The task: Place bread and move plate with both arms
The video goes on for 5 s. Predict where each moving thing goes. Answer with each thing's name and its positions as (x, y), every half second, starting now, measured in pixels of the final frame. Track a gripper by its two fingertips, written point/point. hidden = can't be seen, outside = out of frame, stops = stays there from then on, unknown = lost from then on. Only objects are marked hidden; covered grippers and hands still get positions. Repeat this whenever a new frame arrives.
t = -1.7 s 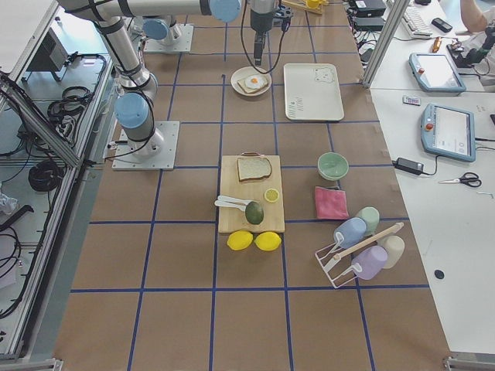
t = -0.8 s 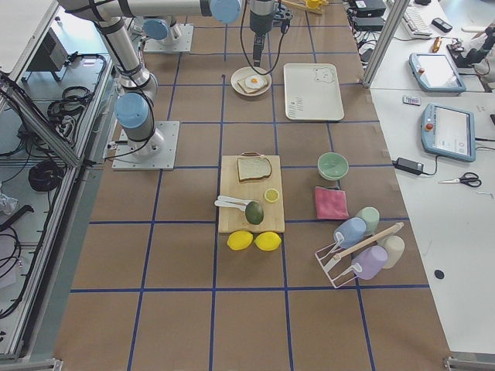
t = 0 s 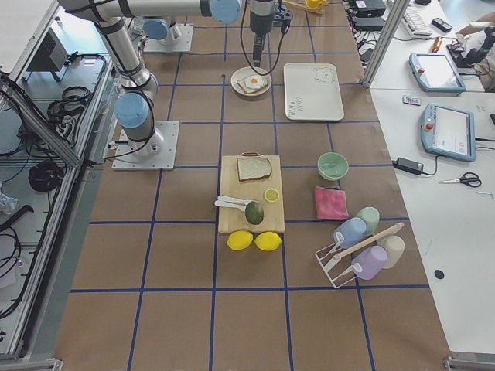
robot's right gripper: (261, 51)/(257, 67) (260, 52)/(256, 67) (259, 53)/(256, 68) (254, 60)/(251, 75) (263, 86)/(261, 100) (271, 120)/(269, 132) (273, 141)/(271, 153) (268, 151)/(266, 161) (264, 155)/(262, 164) (262, 157)/(260, 165) (261, 158)/(259, 167)

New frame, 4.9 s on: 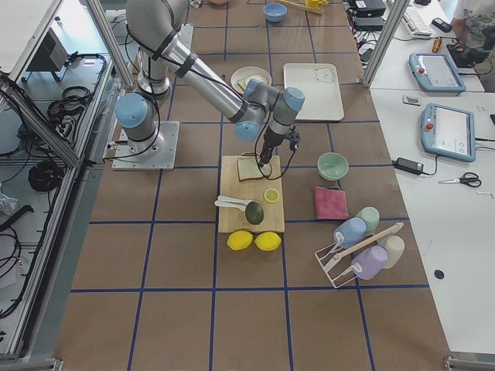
slice of bread: (254, 169) (253, 170) (253, 171) (253, 172) (253, 172) (253, 172) (253, 172) (253, 172) (253, 171) (253, 170) (256, 157)
robot's right gripper: (261, 158)/(259, 166) (260, 161)/(259, 166) (258, 161)/(258, 163) (256, 157)/(256, 157) (256, 157)/(255, 158) (256, 157)/(255, 161) (256, 159)/(255, 163) (255, 159)/(255, 163) (255, 161)/(255, 162) (256, 161)/(256, 161) (257, 150)/(257, 151)

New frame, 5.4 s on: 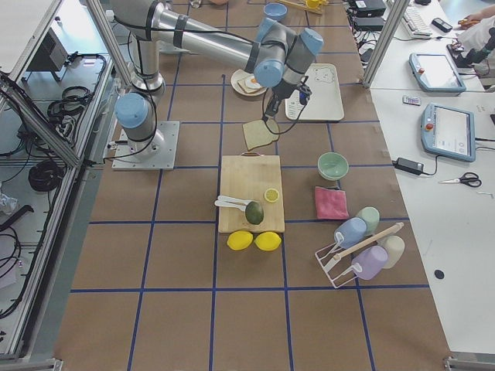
slice of bread: (261, 134) (253, 96) (253, 85) (255, 79) stops
robot's left gripper: outside outside outside outside outside outside outside outside outside outside/(261, 5) (255, 20)/(257, 30)
robot's right gripper: (263, 122)/(263, 122) (257, 82)/(257, 82) (252, 64)/(251, 64) (257, 64)/(257, 64) (258, 67)/(258, 67) (258, 67)/(258, 68) (262, 61)/(258, 68) (272, 51)/(268, 65) (272, 58)/(275, 73) (266, 55)/(270, 69) (266, 53)/(270, 67)

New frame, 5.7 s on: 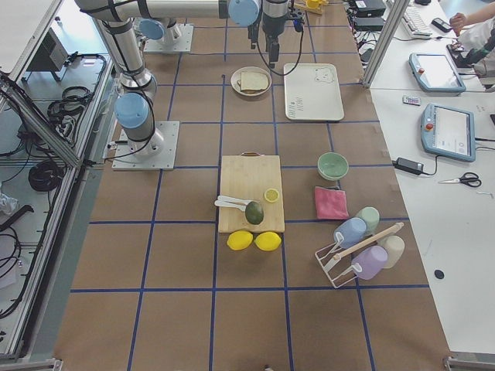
slice of bread: (254, 80) (254, 80) (254, 80) (253, 78) (256, 75) (265, 72) (275, 70) (287, 74) (300, 78) (312, 81) (312, 83)
round cream plate with egg toast: (251, 81) (251, 81) (251, 81) (251, 79) (253, 77) (262, 73) (272, 70) (284, 74) (297, 78) (309, 81) (309, 83)
robot's left gripper: (251, 39)/(254, 48) (249, 52)/(251, 61) (248, 61)/(249, 69) (248, 66)/(248, 72) (250, 69)/(250, 70) (256, 65)/(256, 65) (270, 57)/(270, 57) (293, 53)/(293, 53) (303, 62)/(304, 63) (305, 69)/(305, 69) (304, 71)/(305, 72)

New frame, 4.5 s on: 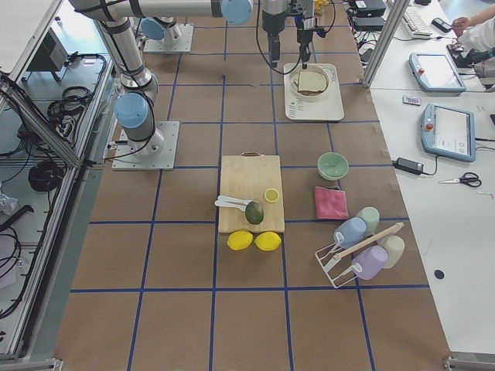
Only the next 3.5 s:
robot's left gripper: (305, 68)/(305, 69) (304, 71)/(305, 72) (299, 54)/(303, 58) (282, 21)/(286, 28) (264, 1)/(267, 10) outside/(256, 4) outside outside
robot's right gripper: (272, 52)/(274, 67) (272, 52)/(274, 67) (272, 52)/(274, 67) (269, 49)/(271, 64) (262, 47)/(262, 62) stops

